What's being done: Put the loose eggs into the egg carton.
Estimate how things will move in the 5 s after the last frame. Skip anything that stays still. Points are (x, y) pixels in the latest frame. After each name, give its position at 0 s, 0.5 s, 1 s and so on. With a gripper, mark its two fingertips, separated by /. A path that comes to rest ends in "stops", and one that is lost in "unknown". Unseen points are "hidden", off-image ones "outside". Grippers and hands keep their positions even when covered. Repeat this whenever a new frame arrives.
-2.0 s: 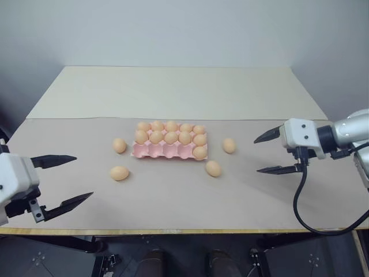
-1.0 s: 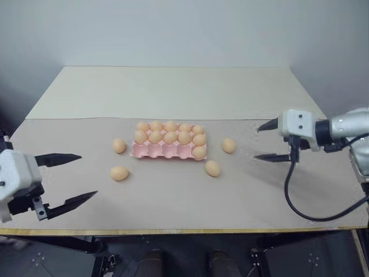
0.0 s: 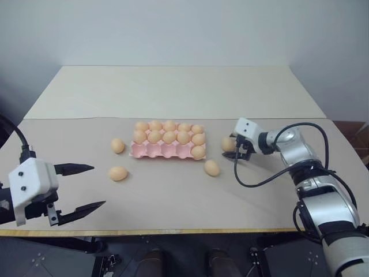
brown egg: (228, 144) (221, 141) (221, 141) (221, 141) (220, 141) (207, 125) (183, 142) (180, 151) stops
left gripper: (95, 167)/(106, 201) (89, 172)/(101, 205) (88, 173)/(99, 206) (86, 174)/(98, 207) (84, 175)/(97, 208) (81, 182)/(93, 214) (78, 182)/(90, 214) (78, 182)/(90, 214) (80, 179)/(91, 211) (80, 178)/(92, 210) (83, 178)/(94, 210)
right gripper: (229, 136)/(222, 154) (228, 138)/(223, 148) (224, 137)/(220, 147) (221, 136)/(217, 146) (219, 135)/(214, 145) (204, 119)/(201, 131) (181, 132)/(177, 146) (191, 132)/(185, 156) (243, 144)/(238, 170) (245, 148)/(239, 173) (221, 153)/(213, 172)

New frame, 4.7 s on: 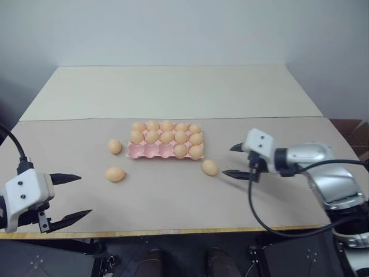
brown egg: (209, 167) (210, 167) (214, 159) (188, 143) (167, 142) (164, 150) (165, 151) (167, 150) stops
brown egg: (114, 175) (114, 175) (114, 175) (114, 175) (114, 175) (114, 175) (114, 175) (116, 174) (118, 173) (119, 172) (122, 166)
left gripper: (82, 178)/(93, 209) (84, 179)/(95, 210) (84, 179)/(95, 211) (85, 182)/(95, 214) (85, 184)/(96, 216) (85, 184)/(97, 215) (85, 180)/(97, 210) (100, 170)/(112, 196) (115, 161)/(127, 182) (124, 161)/(134, 177) (130, 158)/(136, 168)
right gripper: (229, 149)/(222, 172) (215, 156)/(207, 172) (215, 152)/(206, 164) (190, 136)/(181, 149) (168, 131)/(157, 144) (171, 135)/(160, 152) (200, 150)/(197, 179) (204, 154)/(199, 183) (209, 157)/(202, 186) (212, 158)/(204, 185) (214, 155)/(203, 181)

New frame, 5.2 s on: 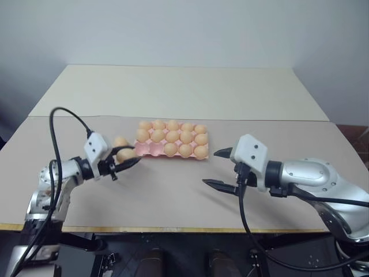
brown egg: (126, 156) (150, 137) (154, 149) stops
brown egg: (121, 144) hidden hidden hidden (122, 143) (122, 143) (124, 141) (124, 140) (113, 132) (131, 134) (139, 145)
left gripper: (135, 147)/(142, 157) (156, 129)/(163, 138) (156, 124)/(167, 141) (125, 131)/(142, 146) (95, 138)/(117, 151) (97, 137)/(119, 147) (114, 136)/(133, 145) (121, 135)/(135, 141) (110, 125)/(125, 132) (130, 126)/(144, 136) (140, 124)/(154, 140)
right gripper: (213, 154)/(202, 180) (216, 147)/(203, 173) (221, 147)/(206, 172) (216, 149)/(204, 175) (211, 150)/(202, 178) (214, 149)/(204, 177) (218, 149)/(207, 176) (220, 147)/(208, 174) stops

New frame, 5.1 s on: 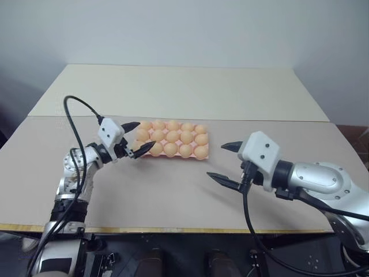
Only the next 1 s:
left gripper: (141, 123)/(156, 141) (115, 137)/(129, 162) (88, 155)/(100, 186)
right gripper: (221, 147)/(206, 173) (236, 147)/(226, 176) (254, 148)/(250, 179)

